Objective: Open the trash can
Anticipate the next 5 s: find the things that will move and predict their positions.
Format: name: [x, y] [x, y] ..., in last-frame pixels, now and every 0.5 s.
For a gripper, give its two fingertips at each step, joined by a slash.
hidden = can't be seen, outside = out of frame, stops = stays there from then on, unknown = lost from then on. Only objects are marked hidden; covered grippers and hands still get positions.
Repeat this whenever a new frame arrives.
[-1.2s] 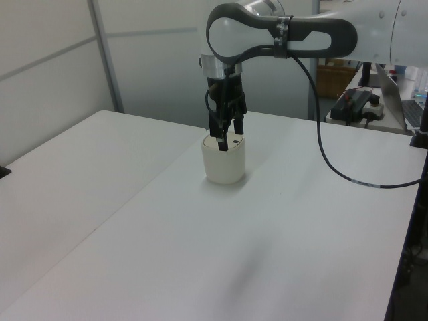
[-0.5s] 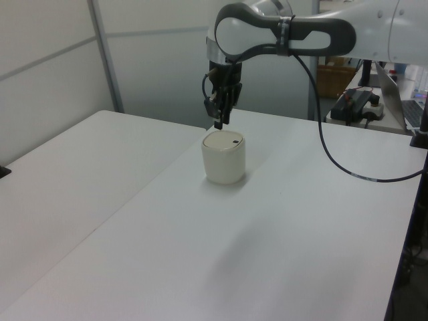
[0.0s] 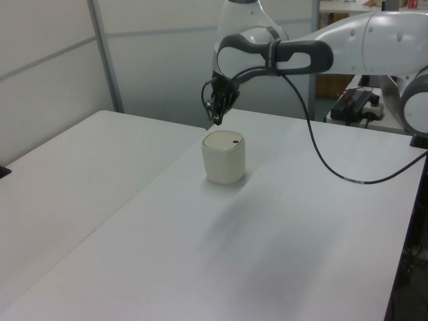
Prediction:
cream trash can lid: [223, 140] [223, 140] [223, 139] [212, 127] stops
gripper: [218, 124]/[218, 124] [229, 140]/[228, 140] [231, 141]/[231, 141] [228, 127]/[228, 127] [229, 122]/[227, 123] [227, 131]/[225, 132] [236, 125]/[223, 134] [239, 118]/[222, 133] [239, 119]/[222, 135] [238, 123]/[221, 139] [238, 124]/[221, 140]

